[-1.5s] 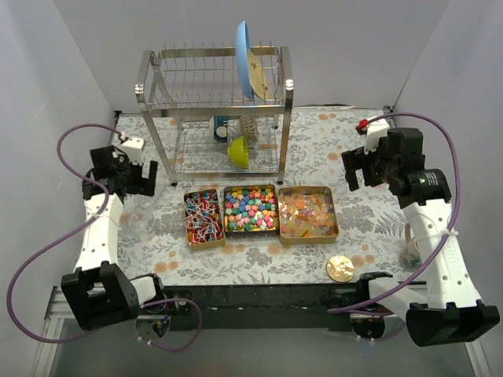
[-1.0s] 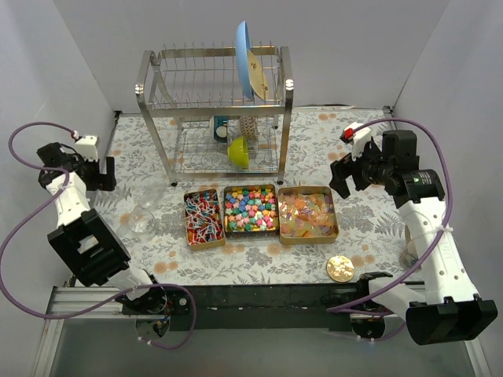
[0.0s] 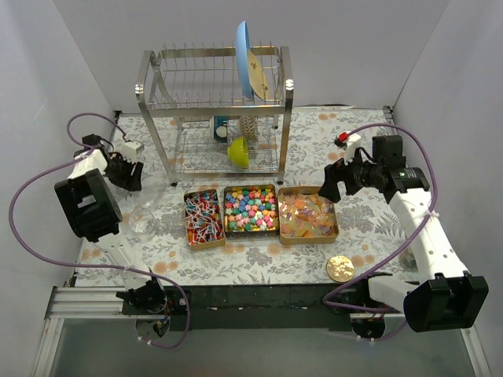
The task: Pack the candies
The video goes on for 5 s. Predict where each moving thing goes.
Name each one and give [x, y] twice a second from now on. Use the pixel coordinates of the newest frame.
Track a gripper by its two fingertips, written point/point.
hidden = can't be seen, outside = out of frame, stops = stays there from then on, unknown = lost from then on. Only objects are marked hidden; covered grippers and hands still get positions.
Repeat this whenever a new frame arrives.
clear plastic scoop: [143, 204] [138, 193] [133, 182] [125, 167] [131, 163] [137, 163] [135, 164] [137, 165] [140, 167] [150, 171] [216, 171]
clear glass jar: [141, 222] [145, 224] [148, 225] stops
robot's left gripper: [131, 184]/[141, 189] [141, 196]/[149, 199] [143, 194]/[144, 194] [117, 160]/[119, 160] [119, 161]/[120, 160] [124, 166]/[124, 165] [125, 169]/[125, 168] [126, 171]/[126, 170] [126, 171]/[127, 170] [121, 172]/[127, 153] [109, 161]/[138, 155]
robot's right gripper: [319, 191]/[338, 177] [318, 191]/[337, 178] [318, 191]/[336, 178] [301, 171]/[317, 152] [249, 172]/[260, 139] [195, 192]/[203, 161] [153, 189]/[159, 164] [147, 185]/[151, 167] [143, 175]/[146, 163] [152, 175]/[154, 166] [230, 169]/[232, 160]

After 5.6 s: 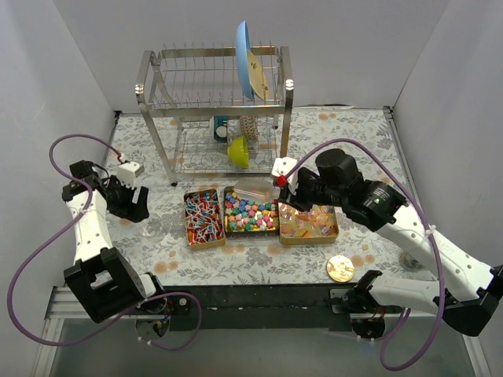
clear plastic scoop: [270, 193] [277, 196] [285, 195] [300, 193] [320, 183] [327, 181] [329, 185] [331, 186] [332, 191] [332, 197] [328, 202]
clear glass jar: [151, 226] [151, 226] [163, 229] [185, 233] [225, 230] [250, 255] [258, 259] stops
robot's left gripper: [131, 207]/[148, 215] [140, 212]/[148, 216] [145, 223]/[146, 224] [177, 221]/[178, 223] [239, 218]/[239, 220] [247, 244]/[247, 246] [255, 240]/[258, 248] [256, 205]/[266, 218] [247, 198]/[256, 205] [241, 207]/[250, 214] [238, 205]/[247, 212]
robot's right gripper: [277, 197]/[280, 189] [284, 201]/[287, 192] [287, 197]/[290, 189] [305, 197]/[309, 190] [323, 187]/[329, 181] [331, 182]/[336, 176] [333, 189]/[338, 183] [333, 186]/[336, 179] [341, 192]/[341, 184] [340, 203]/[339, 195] [339, 204]/[338, 197]

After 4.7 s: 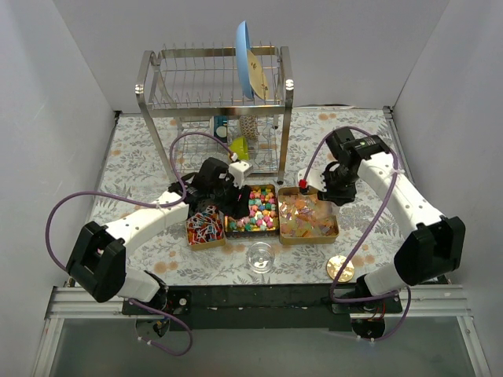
clear plastic scoop: [332, 200] [325, 203] [314, 212] [303, 217] [303, 221] [307, 221] [310, 214] [300, 221] [288, 235] [282, 239] [292, 230]
robot's left gripper: [239, 206]/[249, 213] [231, 206]/[241, 213] [222, 208]/[233, 213] [221, 205]/[232, 210] [222, 200]/[233, 205] [223, 200]/[234, 205] [221, 195]/[237, 202] [203, 194]/[225, 202] [190, 192]/[214, 199] [187, 189]/[211, 196] [201, 192]/[216, 198]
robot's right gripper: [339, 204]/[337, 197] [337, 204]/[335, 197] [331, 212]/[328, 206] [316, 215]/[313, 209] [315, 222]/[313, 215] [317, 228]/[316, 221] [321, 218]/[320, 210] [312, 226]/[309, 218] [302, 228]/[298, 221] [300, 228]/[295, 221] [308, 225]/[305, 217]

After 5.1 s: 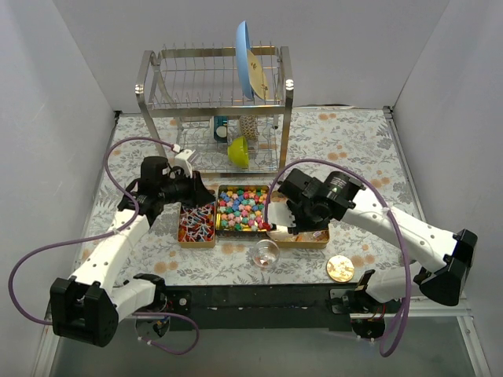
clear plastic scoop: [297, 225] [271, 201] [272, 198] [272, 197] [270, 199] [269, 197] [269, 204] [270, 207] [274, 208] [280, 209] [288, 209]
robot's left gripper: [213, 197]/[215, 198] [244, 202]/[244, 202] [246, 203]/[246, 203] [233, 199]/[244, 201] [236, 208]/[242, 202] [241, 207]/[242, 204] [238, 208]/[239, 208] [238, 209]/[238, 209] [238, 209]/[238, 208] [238, 209]/[238, 208] [229, 197]/[235, 192]
robot's right gripper: [314, 226]/[312, 217] [283, 206]/[283, 198] [274, 200]/[274, 192] [274, 198]/[275, 189] [273, 199]/[273, 191] [267, 198]/[268, 190] [276, 210]/[276, 202] [278, 211]/[278, 198] [281, 220]/[281, 206] [280, 217]/[281, 210] [304, 213]/[305, 206]

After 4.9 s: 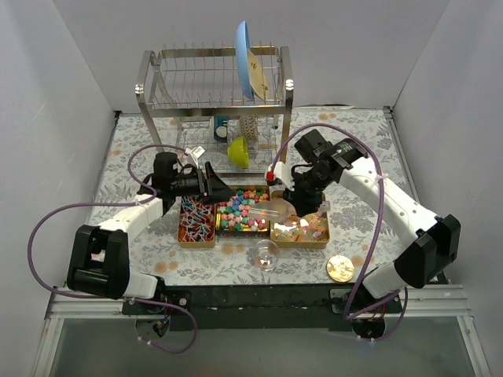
clear plastic scoop: [284, 210] [309, 205] [314, 206] [305, 211] [297, 217] [296, 222] [294, 228] [298, 225] [302, 225] [301, 227] [292, 238]
robot's left gripper: [230, 198]/[236, 193] [224, 199]/[233, 194] [223, 198]/[232, 194] [218, 204]/[229, 199] [211, 208]/[223, 205] [211, 212]/[223, 208] [208, 206]/[220, 201] [215, 192]/[225, 189] [218, 185]/[227, 183] [210, 184]/[223, 183] [191, 195]/[211, 195]
robot's right gripper: [298, 214]/[299, 207] [331, 210]/[332, 202] [348, 205]/[346, 197] [341, 196]/[339, 189] [330, 202]/[326, 195] [331, 214]/[328, 208] [315, 214]/[310, 208] [317, 225]/[315, 218] [318, 221]/[316, 214] [316, 217]/[313, 209] [320, 231]/[315, 224]

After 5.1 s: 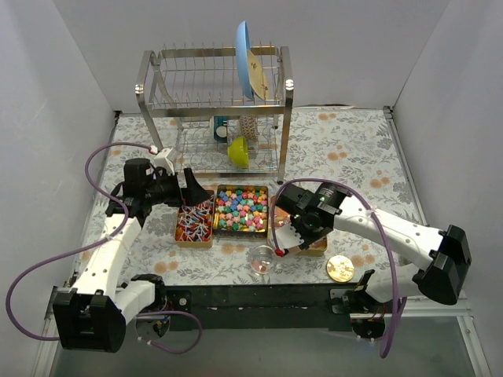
clear plastic scoop: [291, 240] [283, 240] [283, 232] [299, 221] [308, 210] [316, 206] [319, 205] [318, 204] [301, 201] [285, 197] [283, 197]
tin of colorful star candies: [240, 210] [240, 210] [240, 210] [240, 210] [240, 211] [240, 211] [256, 212] [263, 209] stops
tin of orange gummy candies: [298, 225] [298, 225] [298, 225] [298, 225] [298, 225] [298, 225] [316, 224] [326, 224] stops
robot's left gripper: [190, 194]/[210, 194] [186, 191]/[206, 190] [186, 190]/[205, 188] [219, 203]/[220, 203] [241, 220]/[241, 221] [264, 222]/[264, 223] [284, 215]/[284, 215] [273, 203]/[279, 211] [248, 191]/[258, 195] [259, 192]/[266, 190] [264, 191]/[265, 191]
robot's right gripper: [320, 230]/[315, 223] [313, 218]/[307, 212] [304, 211]/[297, 205] [326, 200]/[323, 191] [331, 207]/[331, 198] [339, 204]/[341, 196] [344, 205]/[346, 197] [344, 205]/[346, 197] [331, 206]/[332, 198] [309, 198]/[309, 189] [302, 196]/[302, 187]

